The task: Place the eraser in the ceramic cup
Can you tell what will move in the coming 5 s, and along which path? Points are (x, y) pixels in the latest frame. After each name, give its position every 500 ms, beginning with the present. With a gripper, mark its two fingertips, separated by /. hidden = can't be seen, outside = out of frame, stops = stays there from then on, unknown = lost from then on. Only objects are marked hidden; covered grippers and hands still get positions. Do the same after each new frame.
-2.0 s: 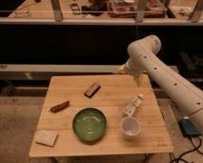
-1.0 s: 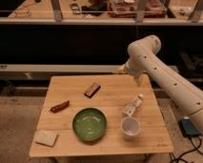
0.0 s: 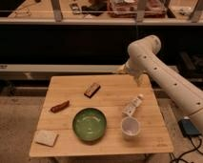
robot's right gripper: (137, 85)/(118, 73) (126, 83)/(107, 73) (111, 83)/(93, 76) (108, 81)/(90, 76) (106, 85)/(89, 79) (105, 85)/(89, 79) (105, 86)/(88, 79) (102, 90)/(87, 82) (101, 92)/(86, 84) (100, 94)/(85, 85) (99, 94)/(84, 85)

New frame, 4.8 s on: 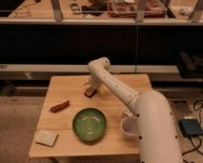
dark rectangular eraser: (92, 90) (92, 90) (92, 90) (97, 90) (101, 90) (105, 91) (107, 91) (107, 94) (109, 100) (115, 110) (124, 119)
robot's right gripper: (100, 94)/(85, 85) (100, 93)/(85, 85) (97, 93)/(87, 88) (93, 91)/(91, 90) (98, 89)/(97, 88) (103, 89)/(102, 88) (104, 90)/(103, 89) (102, 93)/(101, 92) (108, 97)/(106, 96) (115, 105)/(114, 105) (121, 115)/(120, 114)

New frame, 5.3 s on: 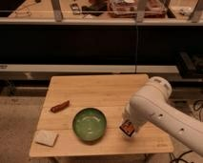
dark rectangular eraser: (131, 125) (134, 128) (135, 128) (134, 124) (133, 120) (132, 120) (131, 119) (130, 120) (130, 122) (129, 125) (128, 125)
robot's right gripper: (129, 120)/(127, 119) (132, 125)/(130, 123) (133, 124)/(131, 123) (133, 121)/(132, 120) (130, 117)/(129, 116) (130, 116)/(129, 115) (129, 116)/(128, 115) (128, 116)/(127, 115) (126, 120)/(124, 119) (132, 125)/(122, 116) (138, 130)/(118, 112)

